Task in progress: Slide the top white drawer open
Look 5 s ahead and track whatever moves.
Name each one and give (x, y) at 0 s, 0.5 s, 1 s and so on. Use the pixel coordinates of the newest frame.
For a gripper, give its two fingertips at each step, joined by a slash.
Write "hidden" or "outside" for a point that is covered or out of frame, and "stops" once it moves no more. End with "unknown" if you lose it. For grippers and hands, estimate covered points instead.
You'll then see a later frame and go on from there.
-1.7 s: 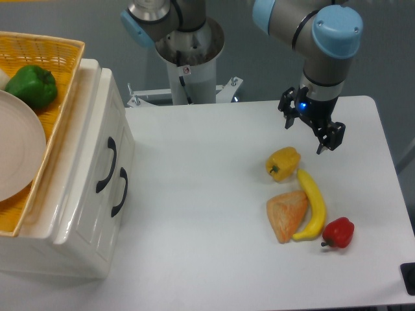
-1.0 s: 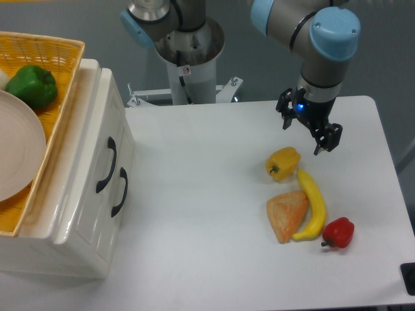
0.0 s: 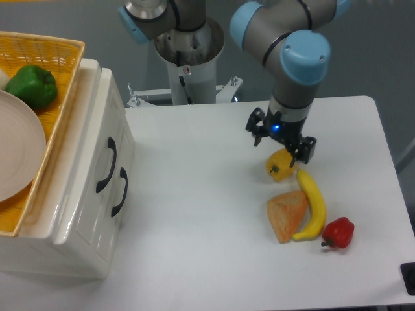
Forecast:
gripper: (291, 164)/(258, 145) (267, 180)/(230, 167) (238, 183)/(200, 176) (211, 179)/(172, 177) (181, 175)/(142, 171) (161, 168)/(123, 163) (159, 169)/(119, 163) (153, 170)/(114, 163) (149, 170)/(110, 163) stops

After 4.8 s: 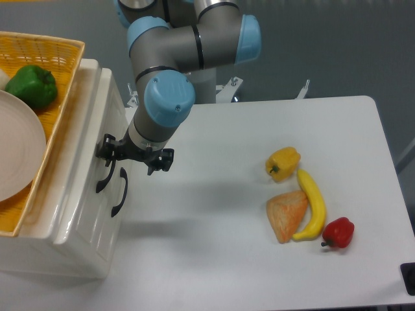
white top drawer with black handle: (44, 162) (44, 162) (44, 162) (48, 162) (51, 161) (57, 162) (64, 162) (73, 164) (87, 165) (102, 165) (111, 166)
gripper: (148, 171)/(109, 163) (148, 171)/(110, 163) (150, 173)/(112, 163) (151, 174)/(113, 164) (158, 173)/(121, 162) (165, 174)/(128, 163) (171, 175)/(133, 165) (180, 177)/(142, 167) (196, 176)/(158, 167) (213, 176)/(175, 168) (221, 177)/(183, 169)

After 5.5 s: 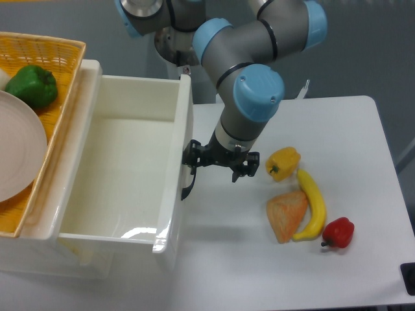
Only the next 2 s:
white top drawer with black handle: (121, 167) (129, 167) (137, 168) (133, 168) (133, 168)
white drawer cabinet: (53, 174) (58, 175) (64, 176) stops
yellow wicker basket: (32, 126) (36, 129) (40, 132) stops
green bell pepper: (33, 87) (39, 88) (45, 90) stops
pale pink plate: (15, 146) (20, 149) (25, 152) stops
gripper: (232, 178)/(194, 171) (245, 177)/(207, 171) (247, 177)/(209, 171) (239, 177)/(202, 171) (243, 174)/(207, 168)

